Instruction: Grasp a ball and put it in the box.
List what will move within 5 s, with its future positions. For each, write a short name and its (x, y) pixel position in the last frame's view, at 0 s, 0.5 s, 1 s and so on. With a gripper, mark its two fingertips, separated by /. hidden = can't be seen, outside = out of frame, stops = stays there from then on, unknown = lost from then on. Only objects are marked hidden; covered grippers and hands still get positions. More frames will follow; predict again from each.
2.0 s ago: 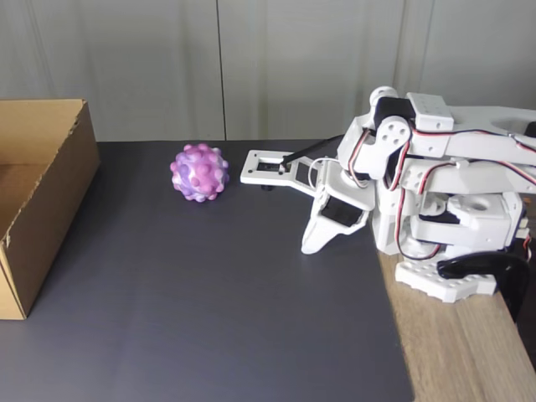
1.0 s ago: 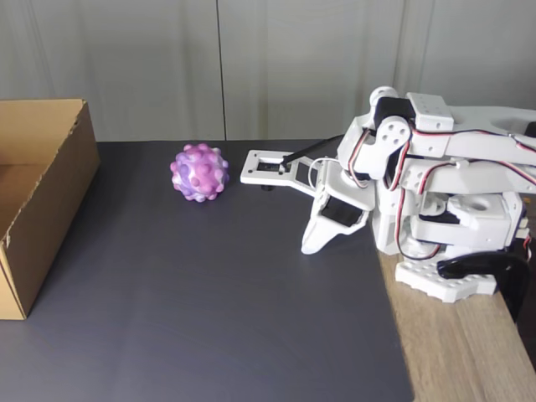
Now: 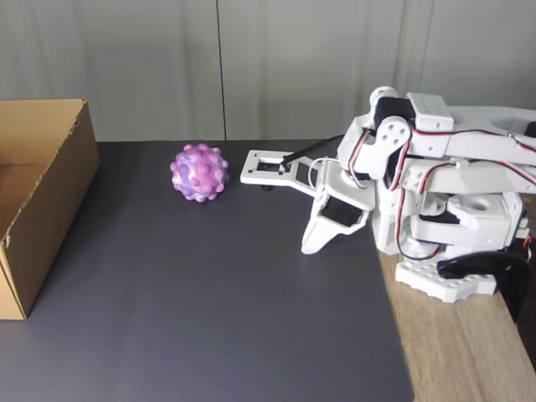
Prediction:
gripper: (187, 148)/(189, 152) (187, 148)/(189, 152) (187, 148)/(189, 152) (190, 140)/(192, 144) (198, 124)/(198, 124) (196, 65)/(196, 65) outside outside outside (99, 2)/(103, 15) (102, 14)/(125, 70)

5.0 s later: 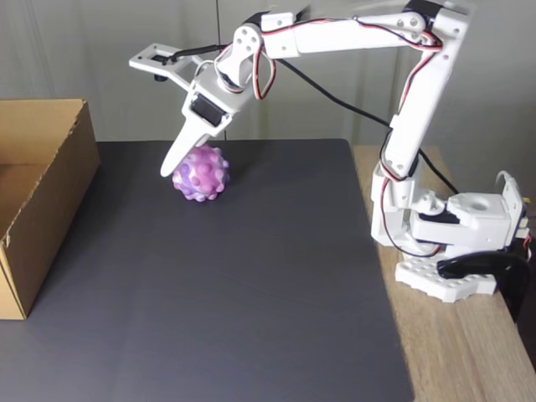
pink and purple bumpy ball: (199, 172) (201, 170) (204, 167) (205, 167) (205, 167) (206, 166) (199, 156) (168, 120) (83, 52) (12, 48) hidden
gripper: (102, 14)/(125, 70) (107, 22)/(128, 74) (118, 20)/(138, 72) (119, 42)/(138, 88) (119, 55)/(134, 93) (113, 58)/(118, 71) (106, 47)/(107, 49) outside outside outside outside

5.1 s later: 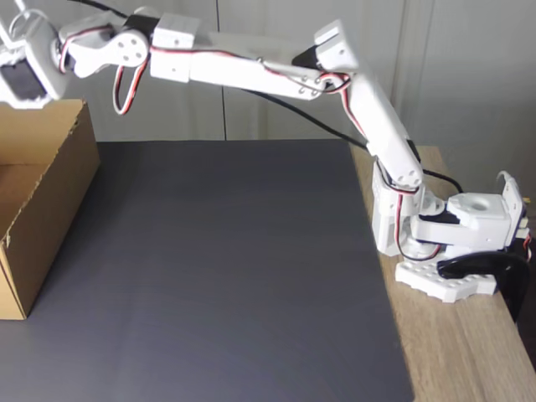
gripper: outside outside outside outside outside outside outside outside (176, 37)/(176, 37) (182, 68)/(182, 68) (182, 134)/(182, 134)

